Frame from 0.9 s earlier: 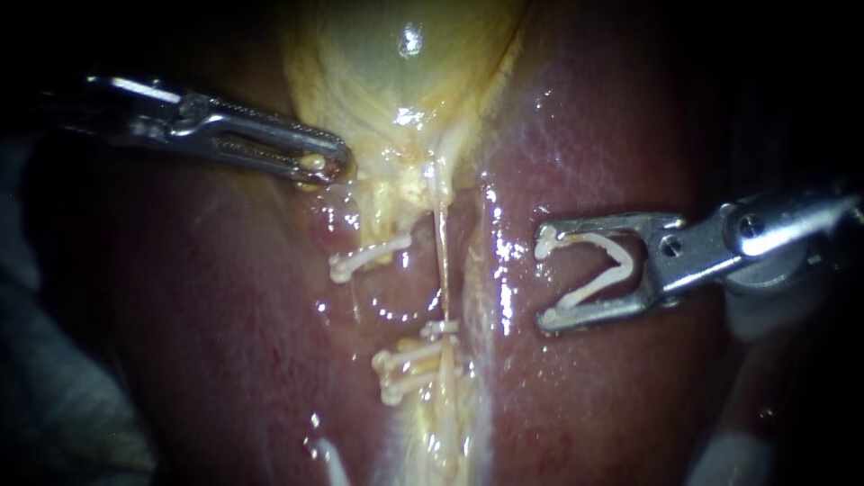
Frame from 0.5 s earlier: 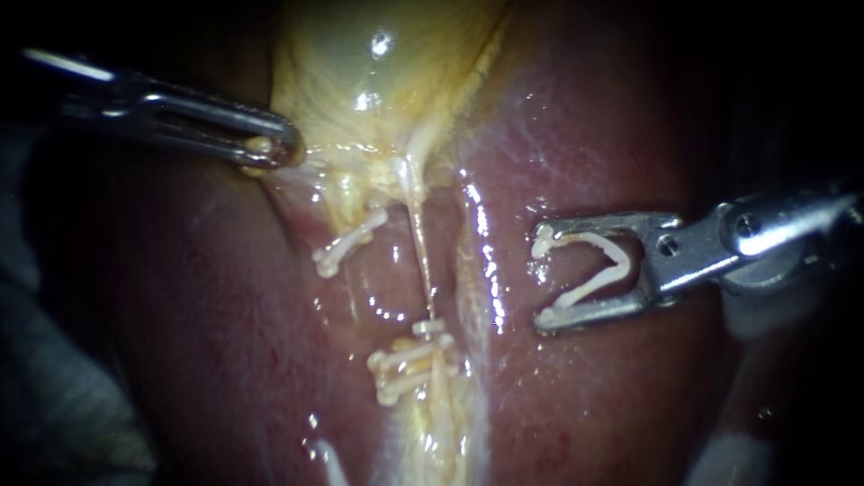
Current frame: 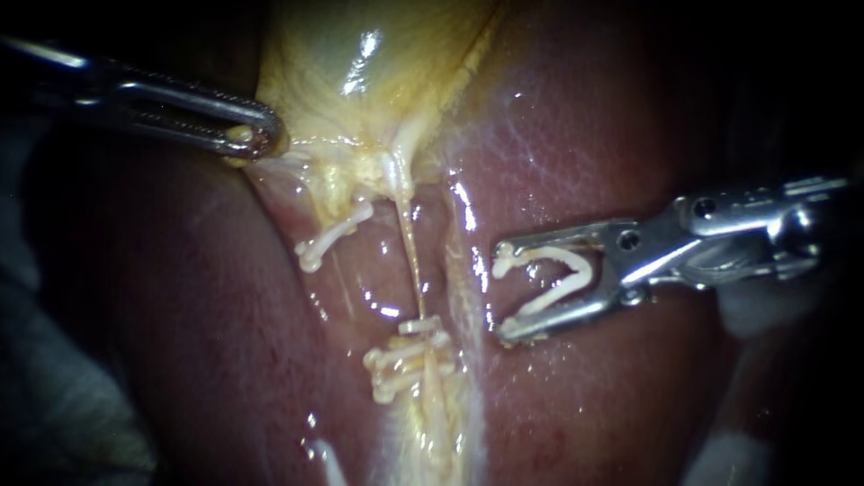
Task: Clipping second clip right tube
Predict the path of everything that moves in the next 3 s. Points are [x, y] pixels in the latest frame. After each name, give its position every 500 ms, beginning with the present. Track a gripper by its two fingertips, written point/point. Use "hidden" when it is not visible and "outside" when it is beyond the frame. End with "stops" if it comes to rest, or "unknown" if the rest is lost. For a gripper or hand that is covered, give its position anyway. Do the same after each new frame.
white surgical clip: [543, 288] [501, 274] [467, 284] [433, 294] [420, 301] [420, 306] [420, 311]
right gripper: [497, 250]/[501, 339] [460, 247]/[458, 311] [423, 264]/[422, 318] [386, 281]/[387, 325] [370, 294]/[372, 329] [369, 305]/[371, 331] [367, 316]/[370, 332]

